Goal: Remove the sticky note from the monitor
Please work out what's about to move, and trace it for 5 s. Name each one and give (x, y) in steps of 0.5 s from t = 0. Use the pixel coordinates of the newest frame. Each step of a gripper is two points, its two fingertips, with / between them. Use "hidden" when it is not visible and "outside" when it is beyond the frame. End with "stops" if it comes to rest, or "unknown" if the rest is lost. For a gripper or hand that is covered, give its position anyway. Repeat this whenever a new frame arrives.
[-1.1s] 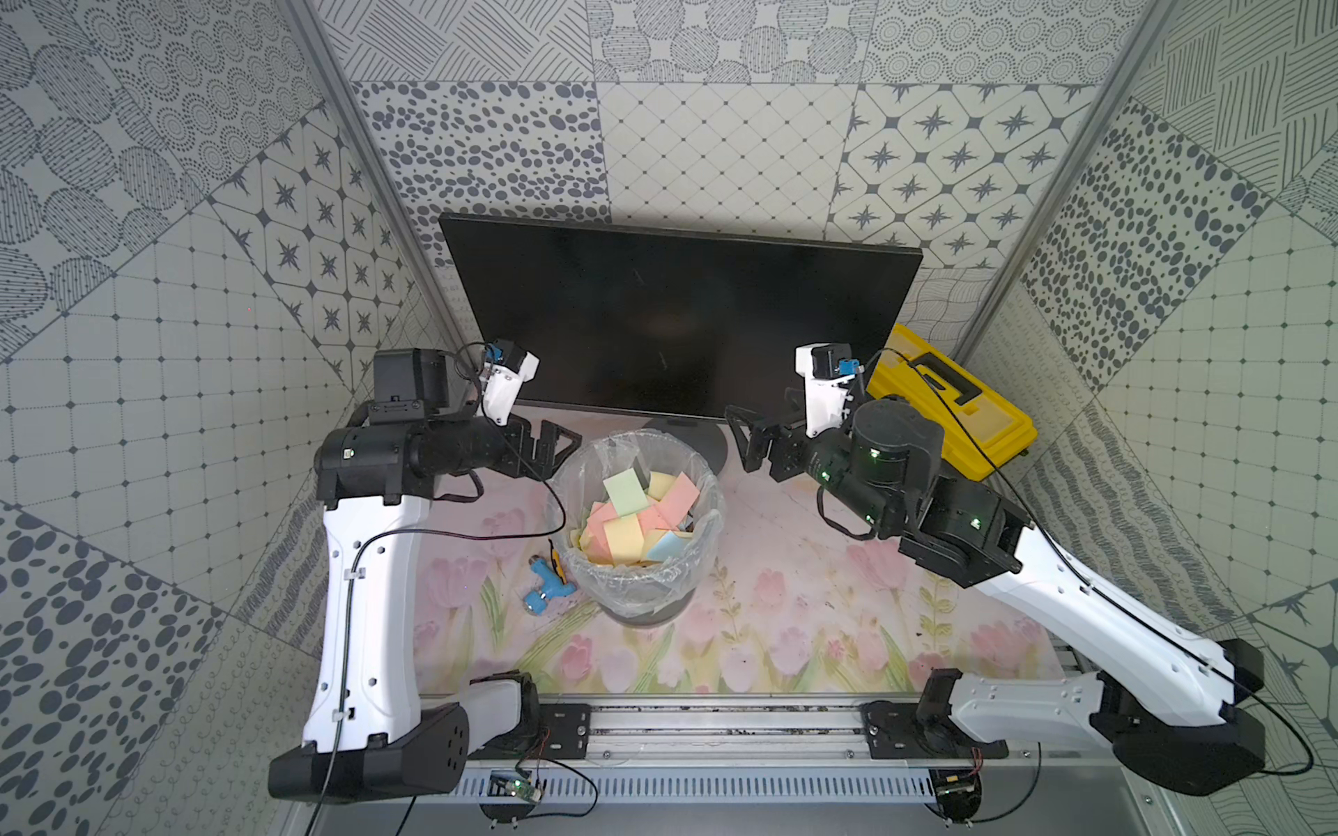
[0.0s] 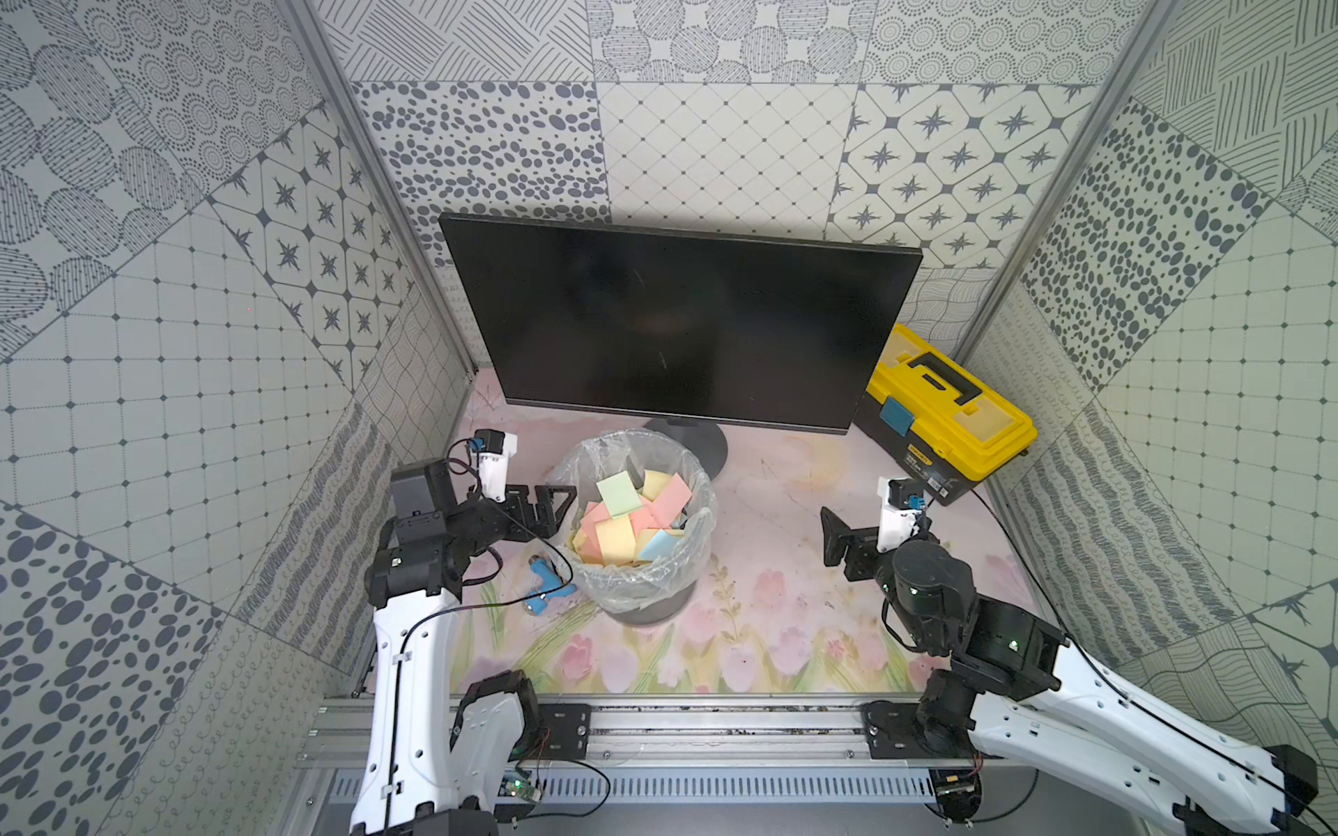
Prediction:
robot's left gripper: (528, 493)/(573, 494) (529, 473)/(574, 479) (491, 458)/(547, 462) (468, 492)/(527, 489) (491, 515)/(544, 511) (515, 507)/(561, 502) (547, 494)/(590, 494) (563, 488)/(606, 492) stops
robot's right gripper: (824, 509)/(882, 504) (827, 511)/(886, 506) (835, 508)/(894, 504) (842, 511)/(901, 507) (835, 514)/(894, 511) (833, 514)/(892, 509) (829, 513)/(889, 507) (829, 513)/(889, 506) (828, 514)/(888, 506) (840, 510)/(900, 504) (853, 488)/(909, 487)

